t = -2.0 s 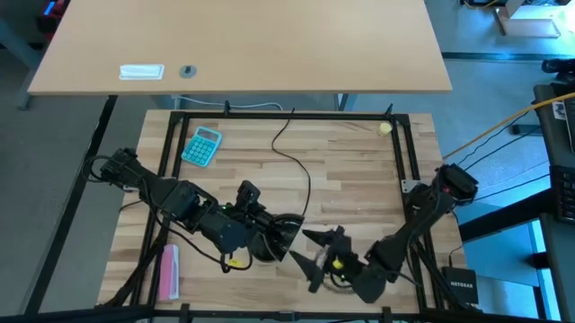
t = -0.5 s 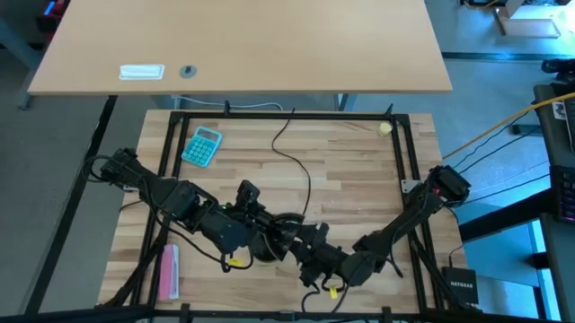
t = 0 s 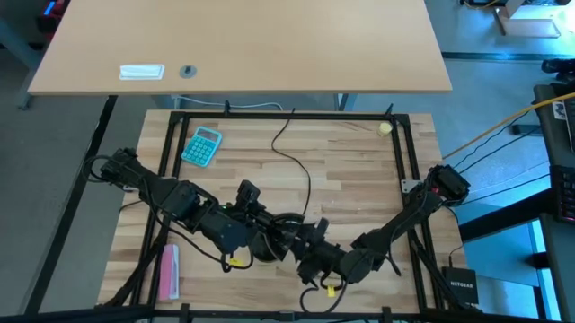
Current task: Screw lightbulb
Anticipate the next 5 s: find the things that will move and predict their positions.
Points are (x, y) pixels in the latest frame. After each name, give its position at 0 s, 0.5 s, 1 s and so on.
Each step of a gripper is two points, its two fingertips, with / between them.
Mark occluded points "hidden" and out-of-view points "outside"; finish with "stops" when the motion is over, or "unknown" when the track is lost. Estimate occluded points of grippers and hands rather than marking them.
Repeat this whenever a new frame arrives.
robot's right gripper: (280, 235)/(284, 225) (275, 237)/(284, 220) (272, 231)/(279, 221) (274, 226)/(277, 225) (273, 227)/(278, 224) (286, 246)/(294, 235) (298, 255)/(314, 232) (291, 258)/(301, 237) (285, 242)/(289, 229) (282, 238)/(285, 226) (278, 242)/(286, 225)

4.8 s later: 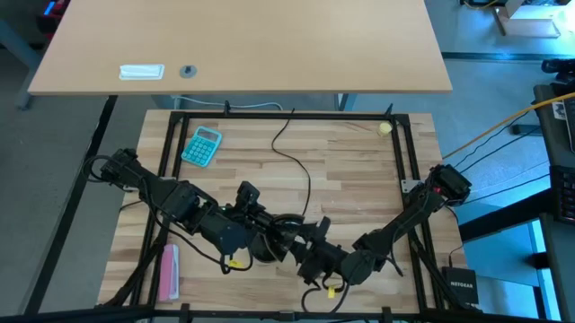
robot's right gripper: (281, 238)/(285, 226) (275, 240)/(284, 222) (276, 235)/(283, 227) (277, 233)/(280, 232) (284, 247)/(289, 239) (302, 264)/(313, 242) (302, 269)/(313, 242) (299, 273)/(309, 247) (291, 272)/(301, 248) (295, 249)/(306, 231) (288, 241)/(297, 228)

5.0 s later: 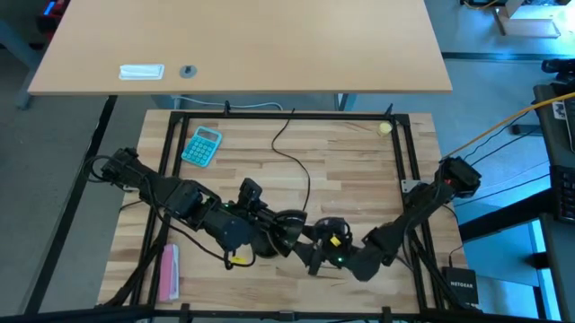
robot's right gripper: (288, 241)/(297, 228) (283, 239)/(289, 228) (285, 237)/(289, 227) (285, 242)/(293, 224) (279, 240)/(288, 221) (280, 238)/(287, 220) (283, 230)/(287, 216) (283, 224)/(282, 219) (284, 229)/(290, 211) (285, 233)/(296, 210) (292, 226)/(295, 219)

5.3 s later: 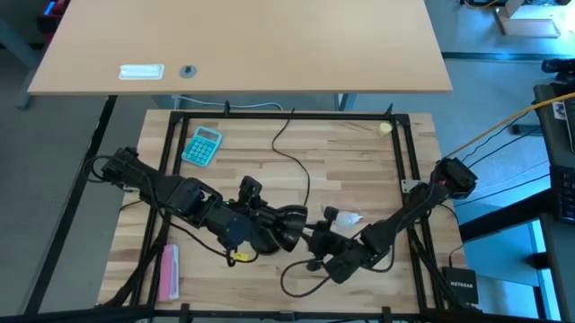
black desk lamp: (277, 227) (277, 227) (277, 227) (278, 223) (280, 216) stops
robot's left gripper: (265, 204)/(257, 221) (265, 203)/(256, 222) (243, 185)/(236, 209) (211, 158)/(211, 182) (210, 161)/(212, 180) (212, 168)/(212, 180) (206, 171)/(206, 178) (216, 179)/(215, 187) (217, 180)/(216, 188) (221, 183)/(220, 191) (222, 180)/(222, 187)
robot's right gripper: (297, 228)/(298, 224) (294, 240)/(300, 222) (294, 244)/(299, 228) (300, 233)/(303, 222) (312, 203)/(313, 198) (314, 204)/(314, 204) (327, 192)/(327, 192) (335, 187)/(335, 187) (346, 180)/(346, 179) (356, 172)/(356, 171) (355, 178)/(355, 178)

